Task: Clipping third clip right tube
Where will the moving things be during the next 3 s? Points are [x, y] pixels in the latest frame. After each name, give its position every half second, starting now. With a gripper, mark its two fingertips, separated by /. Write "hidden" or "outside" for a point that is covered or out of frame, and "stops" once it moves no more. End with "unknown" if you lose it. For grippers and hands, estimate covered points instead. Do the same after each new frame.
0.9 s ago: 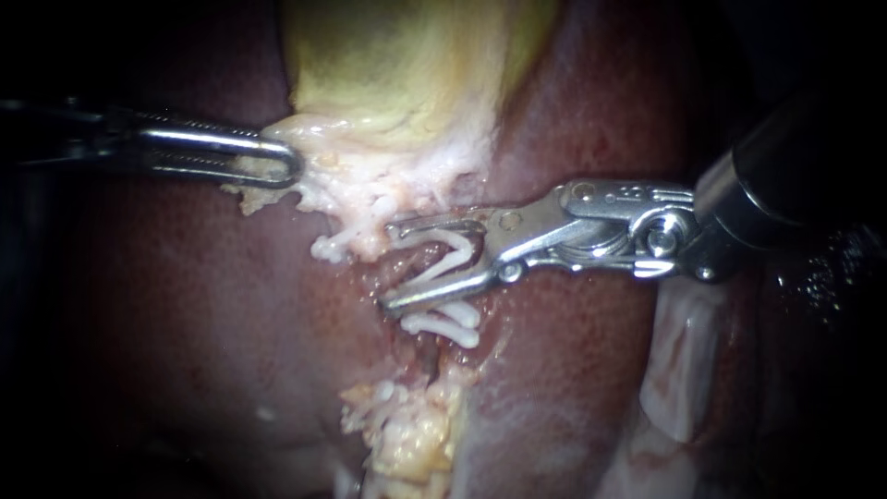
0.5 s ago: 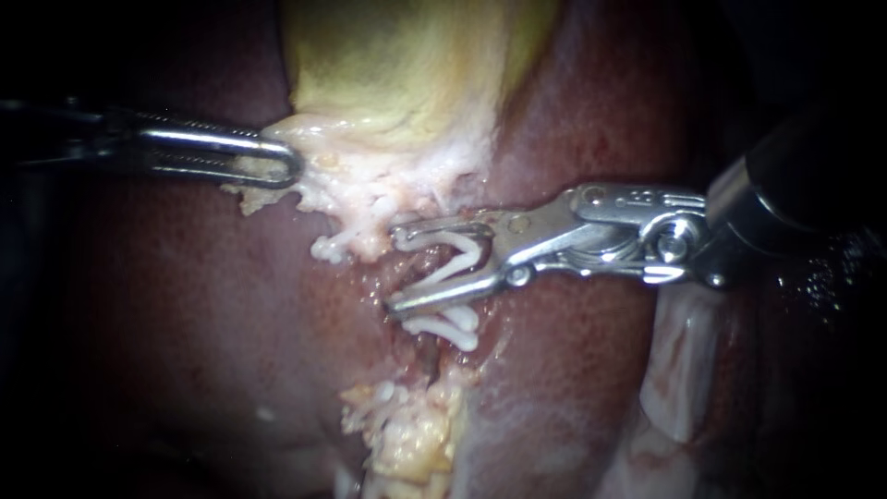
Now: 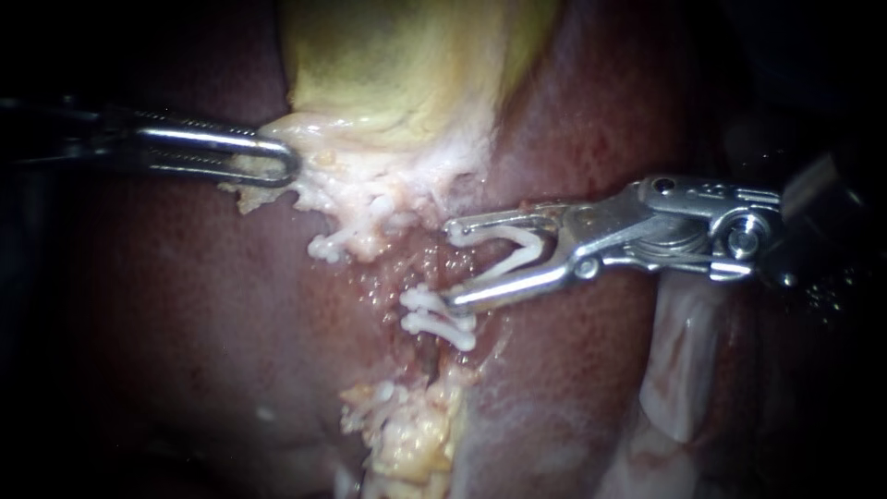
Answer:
white surgical clip: [500, 256] [513, 249] [493, 254] [445, 251] [446, 238] [453, 237] [437, 247]
right gripper: [446, 226]/[449, 302] [459, 222]/[462, 292] [448, 229]/[448, 294] [398, 227]/[398, 283] [388, 216]/[394, 269] [389, 216]/[399, 266] [378, 237]/[383, 268]

